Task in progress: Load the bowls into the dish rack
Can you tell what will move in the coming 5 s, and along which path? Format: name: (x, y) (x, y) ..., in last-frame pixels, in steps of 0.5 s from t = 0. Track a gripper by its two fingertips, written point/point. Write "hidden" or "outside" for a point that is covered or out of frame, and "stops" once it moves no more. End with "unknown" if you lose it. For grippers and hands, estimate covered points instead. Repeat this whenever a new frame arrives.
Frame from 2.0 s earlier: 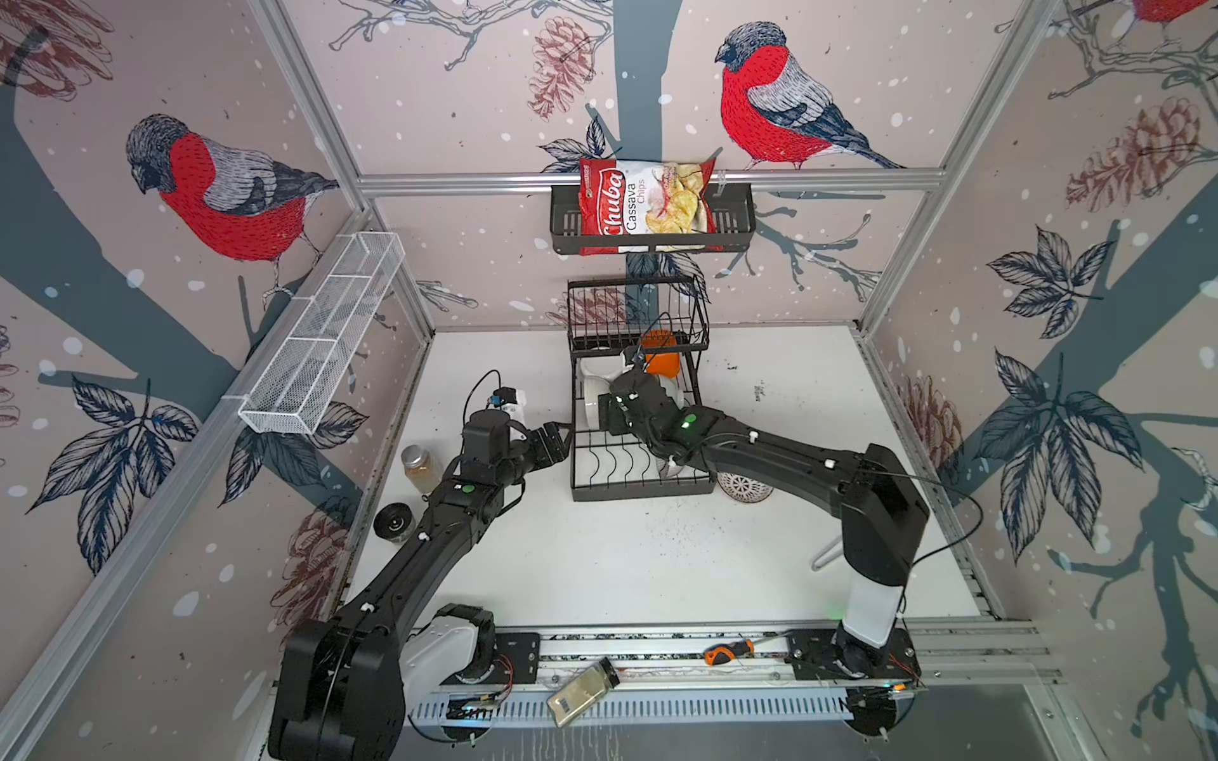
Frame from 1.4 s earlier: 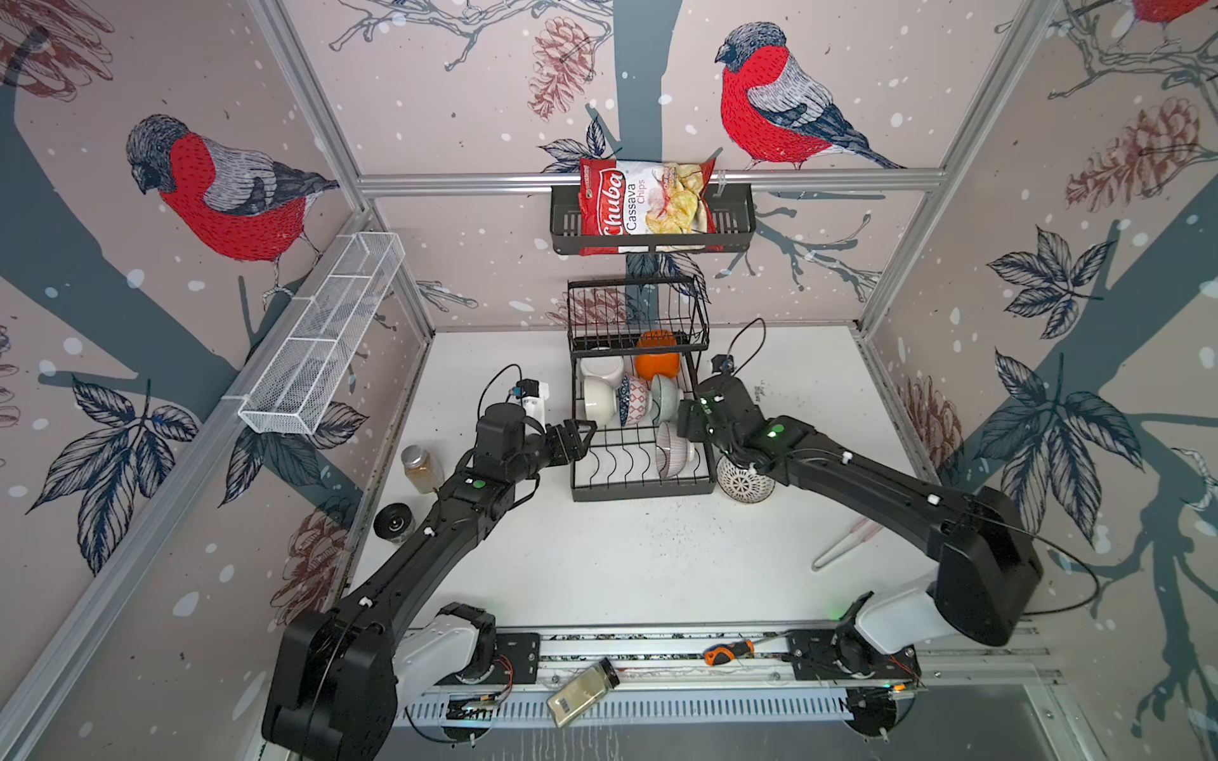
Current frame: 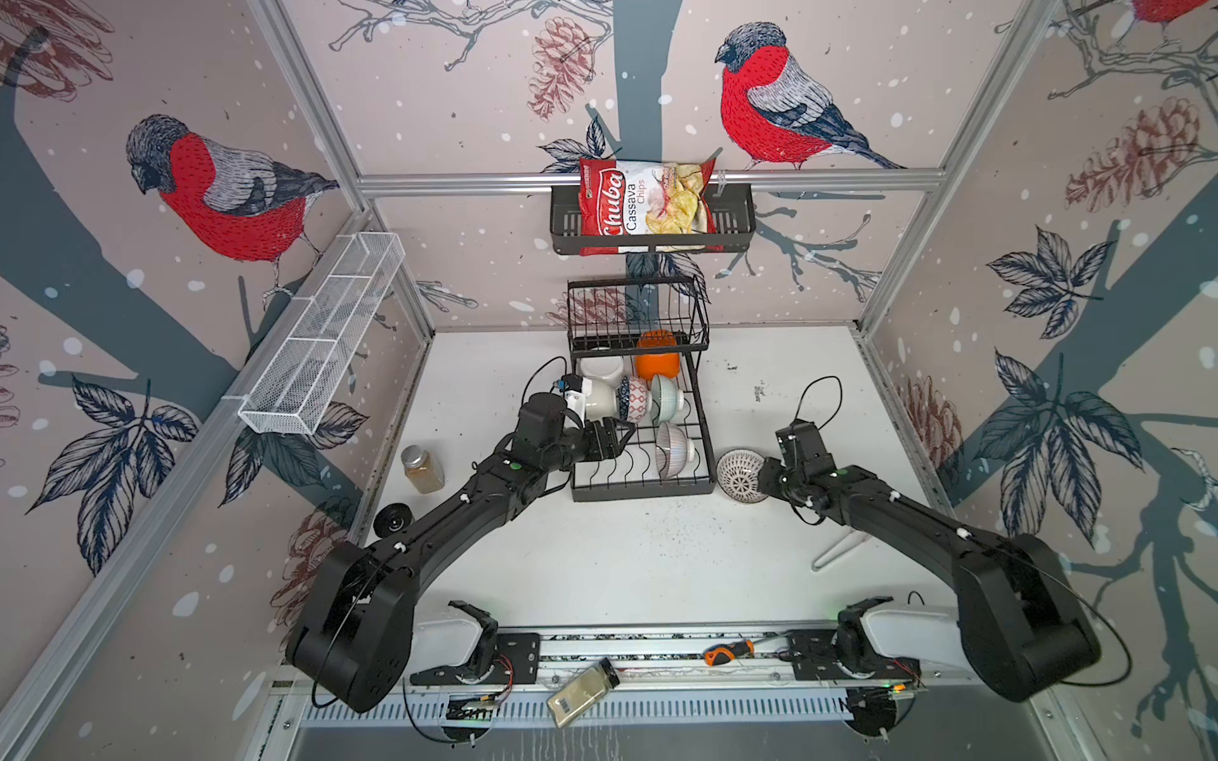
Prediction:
white lattice-patterned bowl: (744, 478) (744, 476) (746, 465) (746, 441) (719, 418) (670, 411) (634, 418) (625, 421) (620, 422) (618, 428) (618, 433)
robot's left gripper: (607, 430)/(634, 427) (608, 430)/(635, 427) (608, 431)/(635, 427) (608, 431)/(635, 428) (611, 425)/(639, 424) (610, 420)/(637, 420) (604, 420)/(623, 419) (599, 424)/(607, 423) (599, 423)/(601, 423) (598, 426)/(601, 426) (597, 435)/(599, 435)
robot's right gripper: (760, 475)/(781, 482) (765, 474)/(775, 478) (769, 471)/(772, 472) (777, 448)/(780, 449) (746, 412)/(749, 412) (691, 409)/(695, 409) (656, 412)/(659, 411) (645, 414)/(649, 413) (644, 415)/(648, 415) (637, 416)/(647, 414) (630, 415)/(646, 411)

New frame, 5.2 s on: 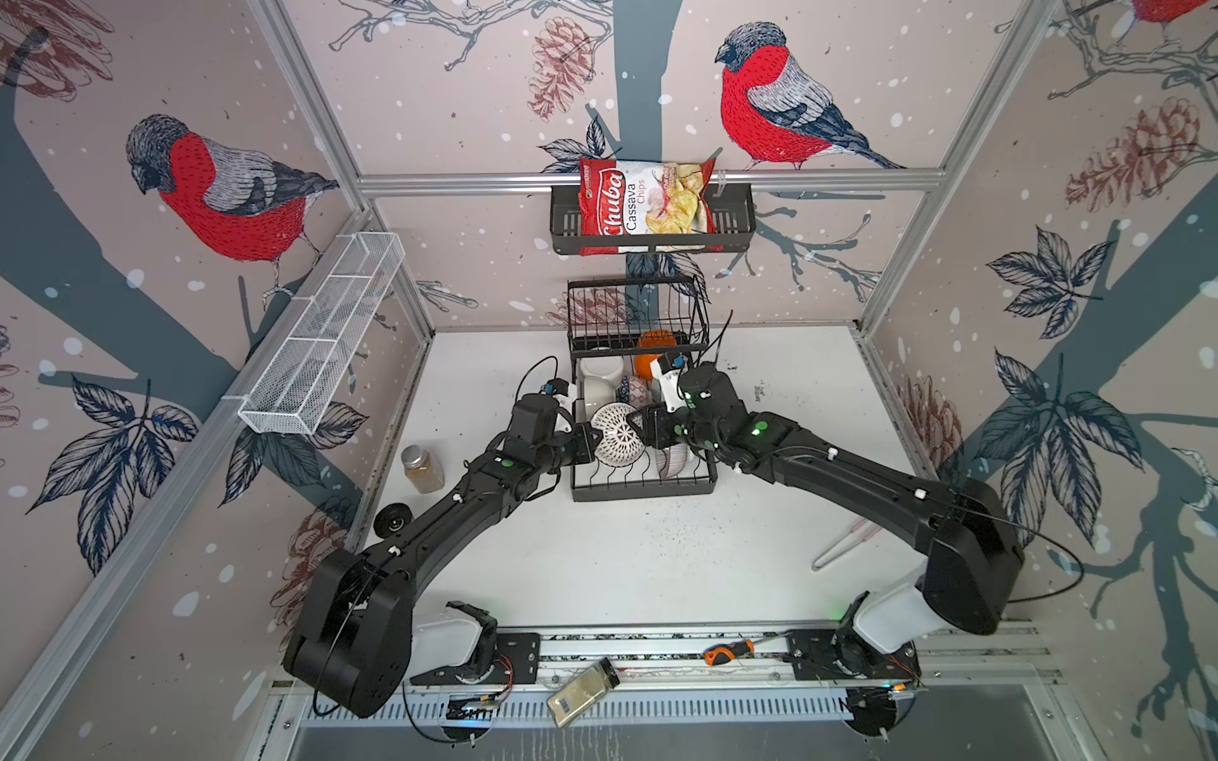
robot's left gripper: (599, 434)/(601, 434) (606, 425)/(608, 424) (612, 419)/(614, 419) (613, 419)/(615, 419) (614, 421)/(619, 420) (613, 422)/(619, 421) (609, 427)/(611, 427) (615, 423)/(617, 423) (621, 413)/(622, 413) stops

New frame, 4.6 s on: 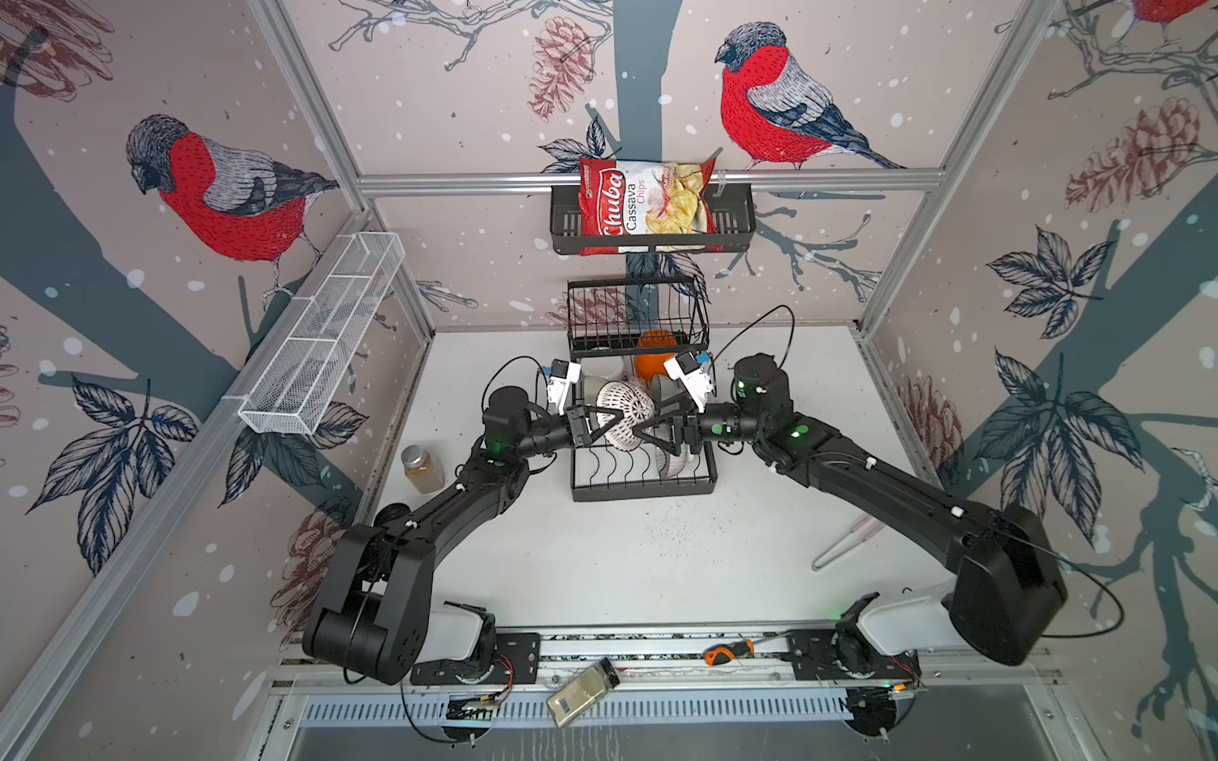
white lattice-patterned bowl: (626, 415) (626, 415) (640, 411) (638, 429) (639, 439) (638, 446) stops
robot's left gripper: (622, 415)/(623, 414) (621, 415)/(627, 415) (606, 412)/(623, 411) (570, 418)/(598, 412) (562, 417)/(591, 411) stops
robot's right gripper: (635, 428)/(646, 413) (635, 426)/(647, 412) (641, 420)/(661, 410) (628, 444)/(655, 432) (633, 459)/(662, 447) (628, 462)/(657, 450) (619, 463)/(648, 452) (615, 460)/(645, 452) (616, 464)/(648, 456) (617, 466)/(652, 457) (622, 450)/(661, 440)

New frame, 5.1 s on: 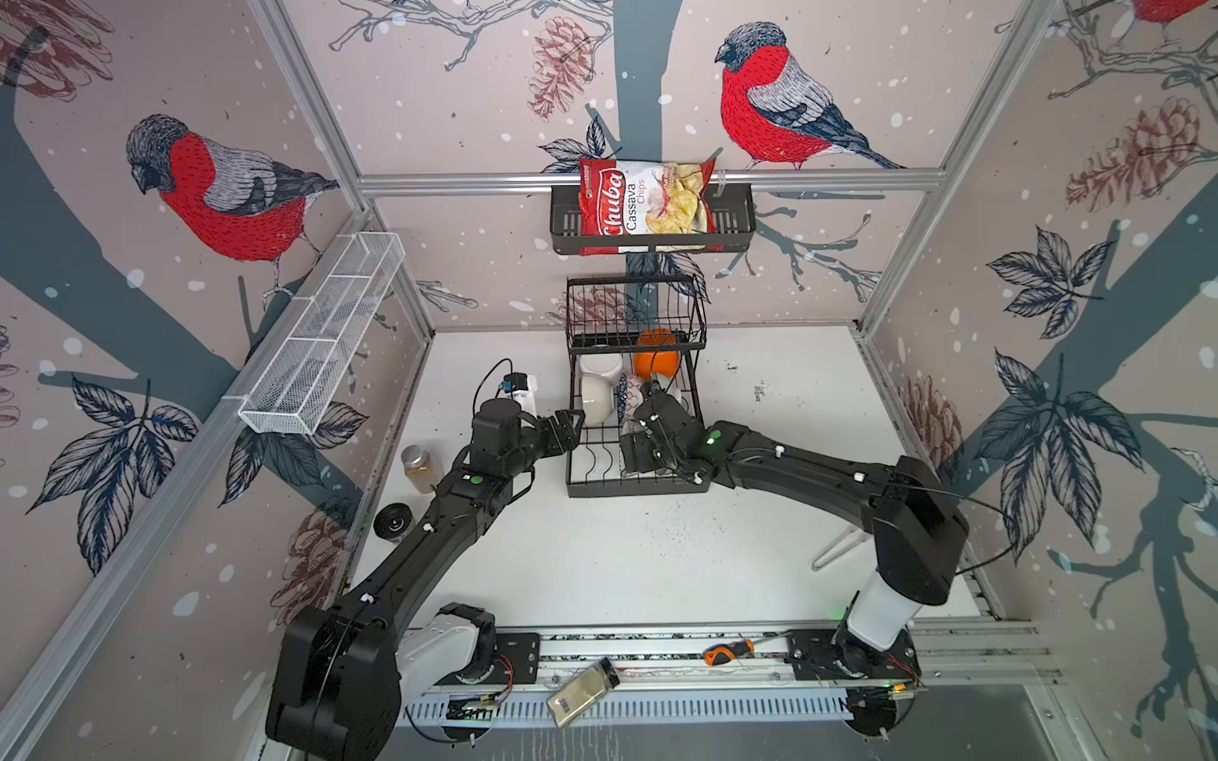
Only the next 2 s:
robot's left gripper: (552, 420)/(582, 413) (511, 423)/(548, 411) (482, 448)/(529, 434) (466, 453)/(516, 441) (453, 455)/(501, 443)
robot's right gripper: (623, 447)/(662, 437) (694, 406)/(744, 405) (793, 425)/(843, 439) (818, 433)/(865, 451) (812, 433)/(858, 445)

